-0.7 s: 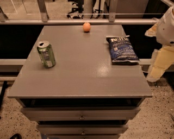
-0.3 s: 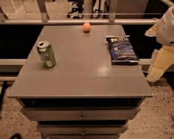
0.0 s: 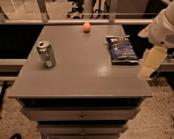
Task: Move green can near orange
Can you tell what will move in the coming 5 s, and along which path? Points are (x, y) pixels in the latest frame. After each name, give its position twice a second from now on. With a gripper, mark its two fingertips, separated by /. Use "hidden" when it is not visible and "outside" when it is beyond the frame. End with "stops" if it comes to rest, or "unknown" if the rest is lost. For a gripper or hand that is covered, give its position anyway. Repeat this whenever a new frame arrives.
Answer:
green can: (46, 54) (46, 54) (46, 54) (46, 54) (46, 54) (46, 54) (46, 54) (46, 54) (52, 48) (58, 42) (58, 42)
robot gripper: (141, 78)/(139, 35) (107, 71)/(110, 35) (88, 67)/(95, 33) (78, 64)/(85, 31) (65, 63)/(74, 33) (52, 64)/(62, 36) (41, 66)/(53, 39) (36, 59)/(46, 42) (41, 50)/(50, 38) (47, 43)/(56, 32) (47, 43)/(55, 31)

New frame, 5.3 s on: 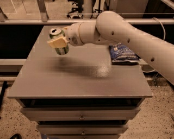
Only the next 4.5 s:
green can: (59, 41) (76, 33) (93, 24) (96, 22) (97, 22) (97, 22) (97, 23) stops
robot gripper: (48, 42)/(57, 30) (66, 34)/(74, 23) (84, 25)/(91, 15) (88, 21)/(95, 14) (89, 21)/(96, 14) (90, 21)/(96, 15) (89, 22)/(96, 15) (87, 24)/(96, 14) (87, 27)/(96, 13) (101, 27)/(119, 8)

